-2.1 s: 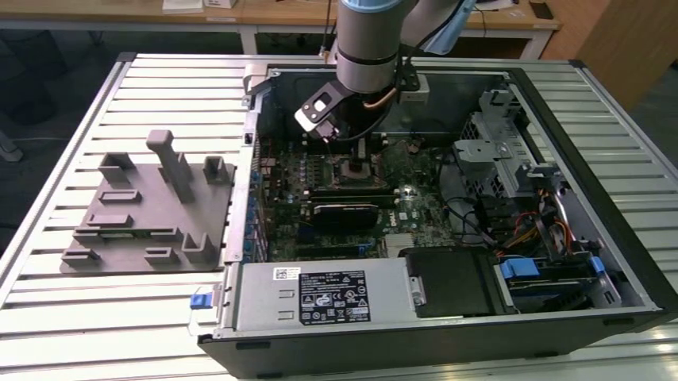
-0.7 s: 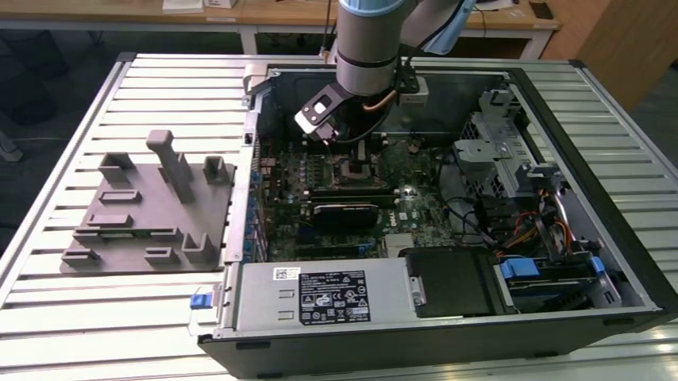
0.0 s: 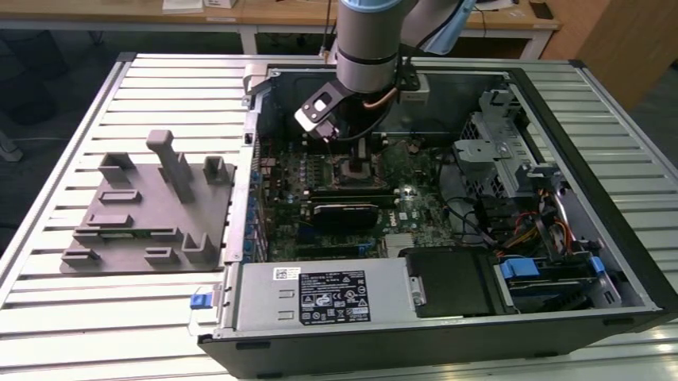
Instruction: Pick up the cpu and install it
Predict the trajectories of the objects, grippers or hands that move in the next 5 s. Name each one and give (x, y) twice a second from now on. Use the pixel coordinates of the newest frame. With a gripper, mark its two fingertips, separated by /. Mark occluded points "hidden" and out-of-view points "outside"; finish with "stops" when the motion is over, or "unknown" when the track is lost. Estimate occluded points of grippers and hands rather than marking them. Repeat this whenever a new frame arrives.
gripper: (355, 168)/(355, 168) (356, 163)/(356, 163) (357, 156)/(357, 156) (358, 151)/(358, 150) (359, 145)/(359, 144) (359, 141)/(359, 141) (360, 141)/(360, 141) (360, 141)/(360, 141) (360, 141)/(360, 141) (361, 141)/(361, 141) (366, 141)/(366, 140)

